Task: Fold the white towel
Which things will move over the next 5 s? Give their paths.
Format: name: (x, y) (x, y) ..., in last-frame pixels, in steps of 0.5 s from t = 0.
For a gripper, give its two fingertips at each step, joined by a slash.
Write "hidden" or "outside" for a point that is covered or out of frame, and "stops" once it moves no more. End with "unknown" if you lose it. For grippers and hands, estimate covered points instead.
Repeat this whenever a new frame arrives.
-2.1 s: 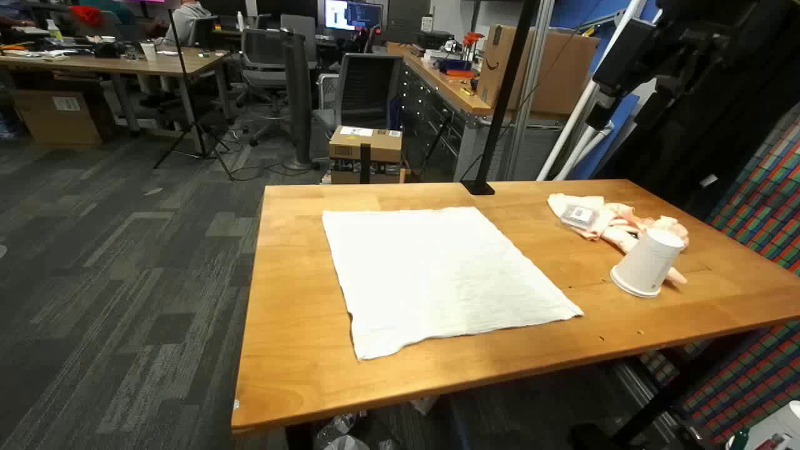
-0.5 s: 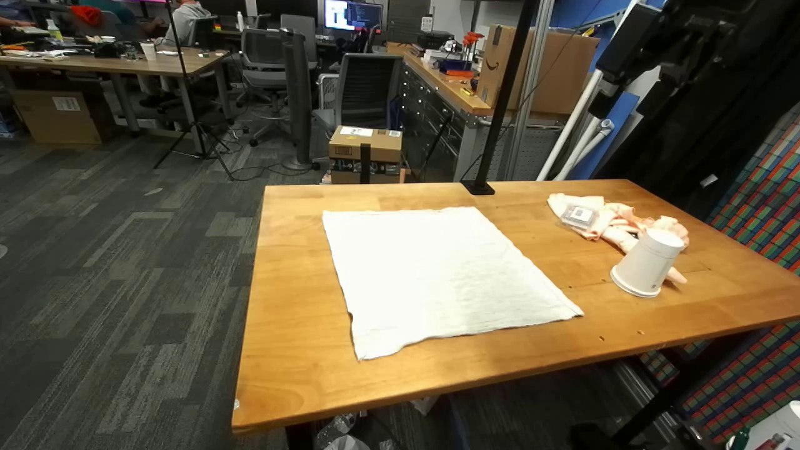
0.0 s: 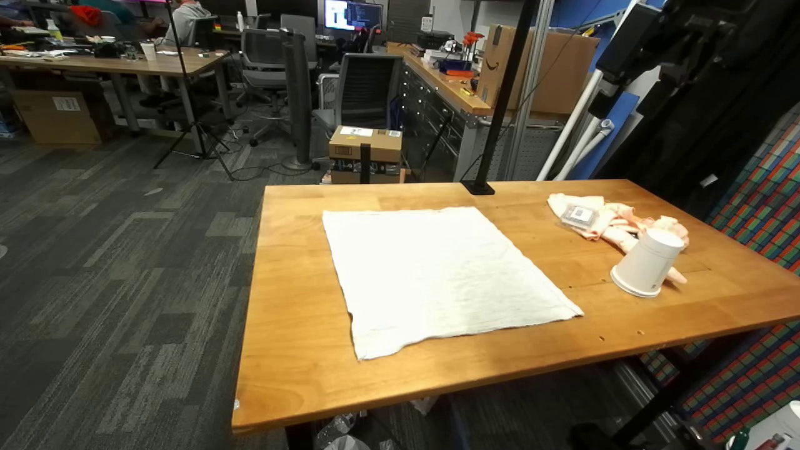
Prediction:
gripper: (644, 112)/(600, 115) (644, 112)/(600, 115) (646, 115)/(602, 119) (646, 115)/(603, 119) (646, 115)/(603, 119) (646, 115)/(603, 119) (621, 175)/(583, 184) (577, 219)/(551, 237) (578, 245)/(556, 265) (595, 258)/(573, 282) (604, 273)/(579, 296)

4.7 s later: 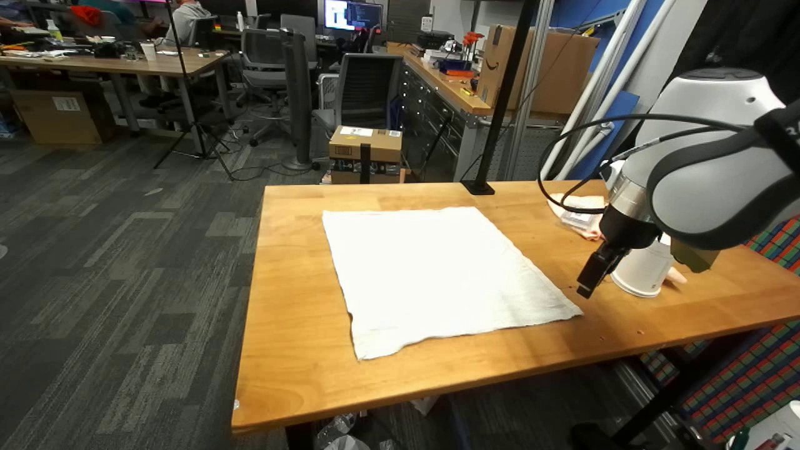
white towel: (436, 273) (436, 273) (436, 273) (436, 273) (436, 273) (443, 272) (456, 274) (477, 282) (477, 283) (471, 283) (463, 281)
gripper: (606, 267)/(584, 293) (593, 276)/(566, 295) (582, 288)/(552, 304) (576, 291)/(548, 307) (576, 293)/(548, 310) (571, 296)/(557, 304) (575, 300)/(571, 302) (613, 309)/(608, 311) (613, 285)/(609, 288) (590, 266)/(585, 269) (535, 241)/(531, 244)

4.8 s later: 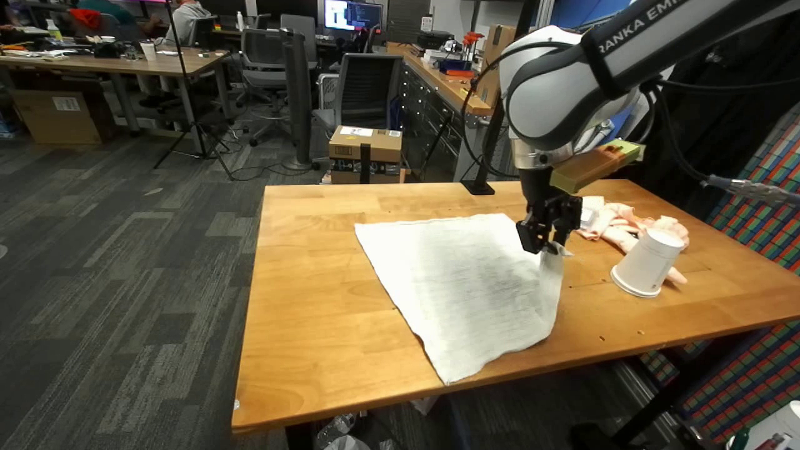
white towel: (468, 283) (457, 280) (446, 277) (434, 273) (421, 267) (414, 264) stops
gripper: (561, 255)/(557, 257) (498, 225)/(495, 228) (454, 224)/(451, 227) (421, 205)/(418, 209) (399, 178)/(397, 181) (408, 196)/(397, 207) (430, 190)/(409, 208) (466, 183)/(448, 201) (472, 164)/(454, 181) (464, 167)/(448, 184) (458, 177)/(443, 192)

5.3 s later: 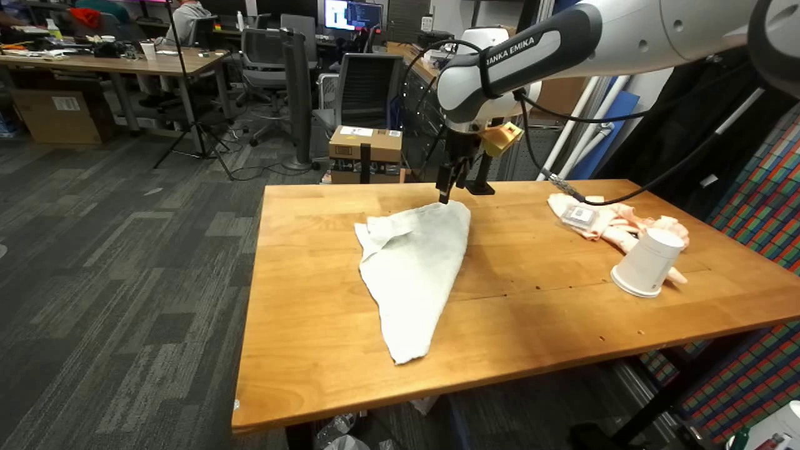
white towel: (414, 264) (414, 264) (414, 264) (414, 265) (414, 263) (414, 261) (414, 260) (415, 263) (415, 270) (415, 277) (414, 281)
gripper: (461, 187)/(446, 202) (465, 205)/(452, 219) (464, 212)/(451, 226) (458, 216)/(453, 222) (453, 217)/(452, 218) (449, 205)/(448, 207) (442, 197)/(441, 198) (453, 213)/(451, 215) (454, 223)/(452, 225) (450, 228)/(448, 231) (448, 231)/(446, 234)

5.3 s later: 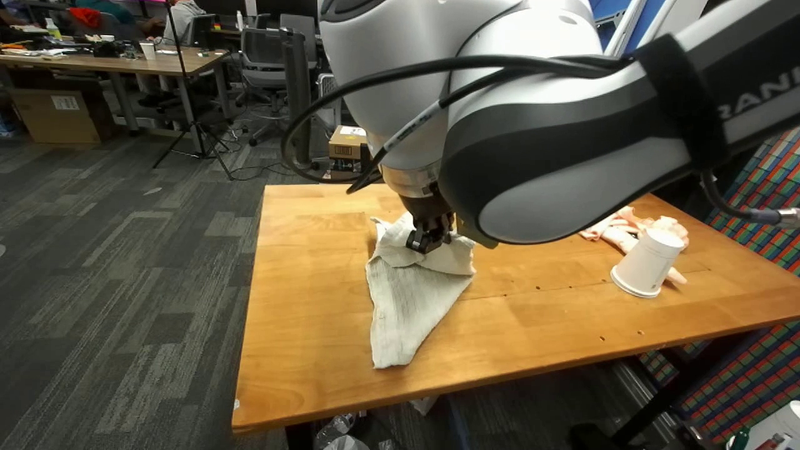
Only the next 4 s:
gripper: (445, 233)/(443, 236) (437, 237)/(433, 244) (432, 249)/(431, 251) (430, 254)/(429, 256) (430, 252)/(428, 255) (442, 244)/(436, 259) stops

